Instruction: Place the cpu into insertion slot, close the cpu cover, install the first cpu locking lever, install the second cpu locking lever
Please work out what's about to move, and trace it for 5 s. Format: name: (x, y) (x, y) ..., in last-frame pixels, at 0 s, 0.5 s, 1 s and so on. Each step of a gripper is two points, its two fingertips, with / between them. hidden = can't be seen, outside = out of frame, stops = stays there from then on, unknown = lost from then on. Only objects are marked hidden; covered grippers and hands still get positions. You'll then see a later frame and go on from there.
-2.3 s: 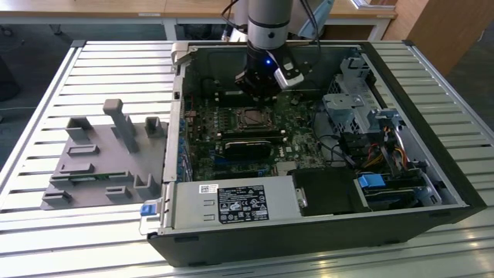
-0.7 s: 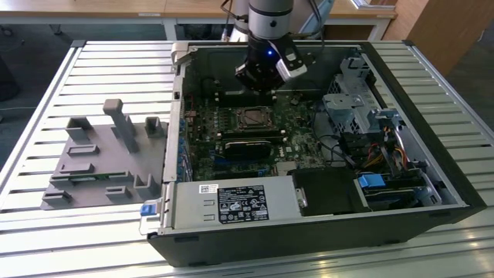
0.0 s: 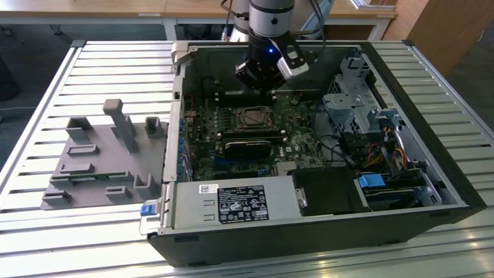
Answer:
gripper: (264, 112)/(264, 112) (265, 118)/(265, 118) (267, 122)/(266, 122) (266, 122)/(266, 122) (266, 125)/(266, 125) (266, 126)/(266, 126) (267, 128)/(266, 128) (267, 132)/(267, 132) (261, 133)/(260, 133) (255, 134)/(255, 134) (255, 136)/(254, 136)

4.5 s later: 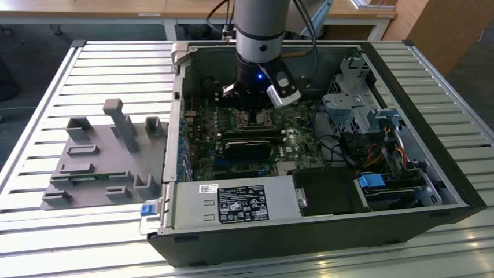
gripper: (255, 134)/(255, 134) (255, 136)/(254, 136) (252, 137)/(251, 137) (250, 139)/(250, 139) (250, 139)/(250, 139) (250, 139)/(249, 139) (249, 142)/(249, 142) (249, 143)/(249, 143) stops

